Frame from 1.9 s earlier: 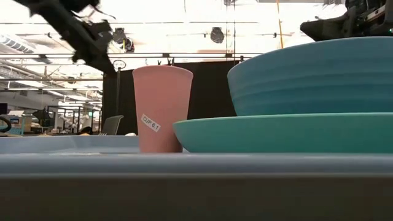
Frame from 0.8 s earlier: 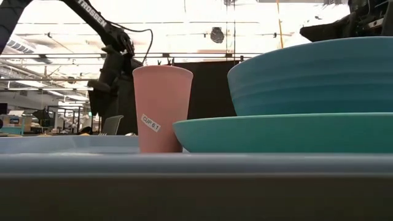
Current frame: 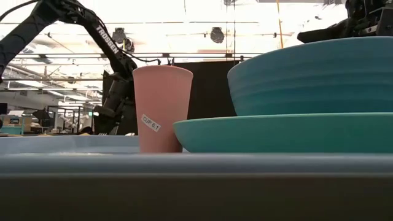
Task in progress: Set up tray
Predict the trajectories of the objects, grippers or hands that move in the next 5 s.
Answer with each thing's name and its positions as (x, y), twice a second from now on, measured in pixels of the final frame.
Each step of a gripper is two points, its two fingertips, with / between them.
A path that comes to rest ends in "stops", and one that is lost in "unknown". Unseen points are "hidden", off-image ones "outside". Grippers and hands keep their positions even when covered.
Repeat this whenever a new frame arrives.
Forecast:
yellow cloth napkin: (77, 138) (81, 135) (98, 126) (117, 80) (97, 77) hidden hidden (45, 99) (58, 125) (68, 145) (68, 145)
robot's left gripper: (102, 142)/(95, 141) (98, 146)/(97, 146) (109, 114)/(109, 114) (116, 52)/(116, 52) (103, 40)/(103, 40) outside outside (76, 70)/(75, 70) (95, 92)/(87, 92) (81, 81)/(51, 81) outside
robot's right gripper: (301, 40)/(301, 40) (301, 40)/(301, 40) (302, 35)/(302, 35) (302, 29)/(302, 29) (303, 23)/(303, 23) (303, 23)/(303, 23) (308, 19)/(308, 19) stops

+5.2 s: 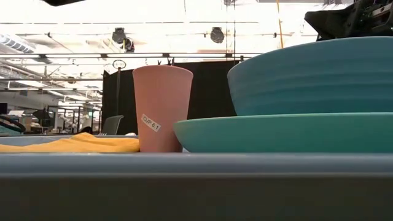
orange-handled spoon: (111, 138) (111, 138) (111, 138) (111, 138) (111, 138) (111, 138) (111, 138) (111, 138) (112, 138) hidden (115, 99)
orange-handled fork: (77, 139) (77, 139) (77, 139) (77, 139) (77, 139) (77, 139) (77, 139) (77, 139) (73, 139) (68, 139) (68, 139)
robot's left gripper: outside (114, 38)/(114, 37) outside (128, 51)/(128, 51) (109, 92)/(109, 92) (117, 115)/(118, 115) (124, 127)/(136, 128) (117, 139)/(128, 142) (119, 146)/(125, 148) (124, 147)/(125, 147) (127, 112)/(127, 112)
robot's right gripper: (308, 20)/(308, 20) (308, 20)/(308, 20) (308, 21)/(308, 21) (308, 29)/(308, 29) (308, 26)/(308, 26) (310, 16)/(310, 16) (309, 20)/(309, 20) stops

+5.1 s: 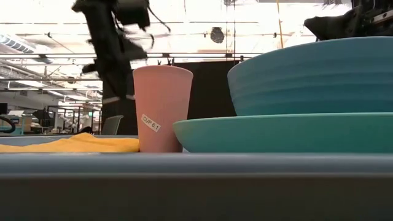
orange-handled spoon: (115, 99) (86, 38) (63, 78) (61, 122) (64, 141) (74, 146) stops
robot's left gripper: (124, 101)/(125, 101) (122, 41)/(123, 40) (112, 101)/(113, 100) (86, 122)/(88, 122) (84, 145)/(88, 145) (78, 128)/(94, 126) (43, 79)/(54, 83) (51, 130)/(62, 133) (71, 140)/(81, 142) (61, 142)/(71, 145) (55, 152)/(65, 155)
robot's right gripper: (308, 26)/(308, 26) (308, 29)/(308, 29) (308, 36)/(308, 36) (308, 36)/(308, 36) (308, 36)/(308, 36) (308, 36)/(308, 36) (308, 36)/(308, 36) (308, 36)/(308, 36) (308, 37)/(308, 37) stops

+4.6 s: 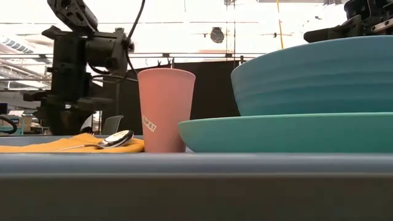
orange-handled fork: (68, 139) (71, 139) (72, 119) (72, 70) (69, 109) (65, 121) (53, 124) (56, 135) (61, 142) stops
robot's left gripper: (58, 144)/(68, 147) (56, 152)/(65, 155) (64, 147)/(65, 147) (93, 79)/(94, 78) (103, 99)/(104, 98) (97, 120)/(98, 119) (55, 129)/(57, 128) (63, 131)/(70, 128) (87, 122)/(96, 117) (67, 154)/(68, 153) (77, 145)/(80, 144)

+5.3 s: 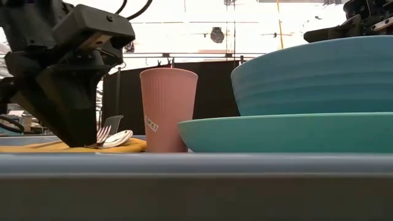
orange-handled spoon: (74, 146) (72, 146) (72, 146) (72, 146) (73, 146) (74, 147) (80, 147) (82, 147) (83, 147) (78, 139) (73, 130)
robot's left gripper: (81, 150)/(92, 146) (96, 111)/(107, 104) (88, 119)/(98, 114) (76, 145)/(86, 143) (74, 145)/(84, 144) (75, 161)/(87, 161) (72, 153)/(74, 152) (78, 151)/(86, 149) (83, 172)/(85, 172) (86, 162)/(90, 161) (107, 134)/(108, 133)

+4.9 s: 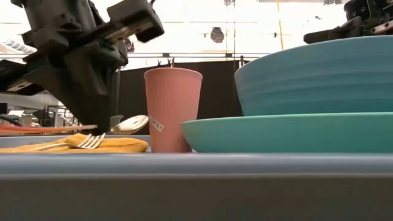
orange-handled spoon: (72, 128) (77, 137) (79, 149) (81, 149) stops
robot's left gripper: (100, 136)/(103, 135) (99, 139)/(101, 138) (93, 156)/(100, 153) (94, 155)/(102, 152) (70, 155)/(101, 141) (55, 121)/(75, 115) (59, 134)/(73, 131) (51, 143)/(69, 140) (43, 158)/(65, 158) (48, 160)/(50, 160) (45, 139)/(48, 138)

